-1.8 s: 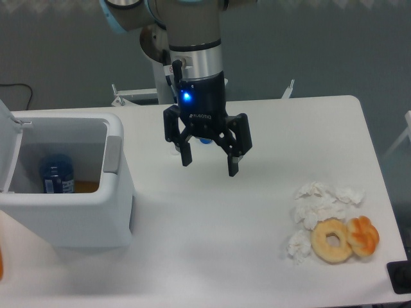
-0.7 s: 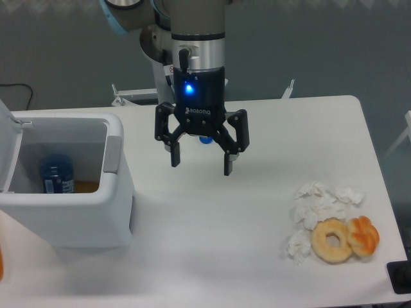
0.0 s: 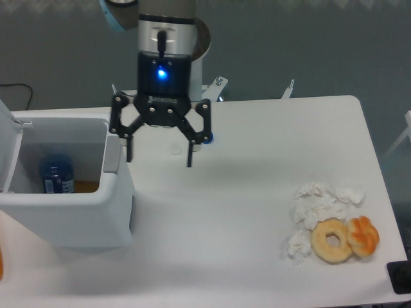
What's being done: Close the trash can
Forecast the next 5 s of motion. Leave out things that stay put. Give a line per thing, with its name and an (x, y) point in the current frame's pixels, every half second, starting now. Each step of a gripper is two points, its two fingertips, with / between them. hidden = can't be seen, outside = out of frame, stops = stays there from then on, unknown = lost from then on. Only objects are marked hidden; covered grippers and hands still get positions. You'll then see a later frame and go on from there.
white trash can lid: (3, 141) (3, 141) (3, 141) (3, 141) (3, 141) (3, 141) (3, 141) (3, 141) (3, 139) (6, 133) (17, 137)
gripper: (186, 164)/(130, 160) (119, 154)/(58, 146) (52, 120)/outside outside outside outside outside outside outside outside outside

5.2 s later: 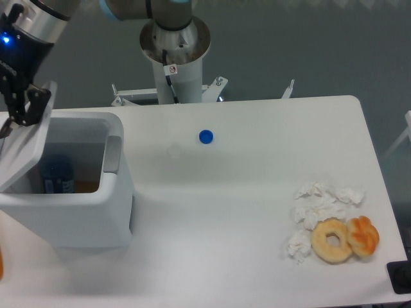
white trash can lid: (21, 139) (30, 150) (40, 151) (47, 152) (49, 153) stops
gripper: outside (31, 146)/outside (65, 156)/(22, 126) (75, 162)/(35, 134) (80, 158)/(39, 130) (88, 150)/(46, 124) (90, 151)/(48, 125) (92, 154)/(49, 128) stops

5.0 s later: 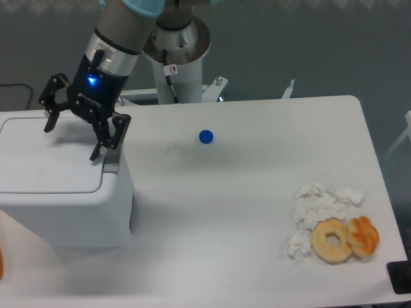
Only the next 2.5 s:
gripper: (92, 157)/(50, 131) (92, 159)/(51, 133) (92, 158)/(50, 132) (103, 153)/(58, 127) (145, 153)/(97, 131) (205, 153)/(158, 135)

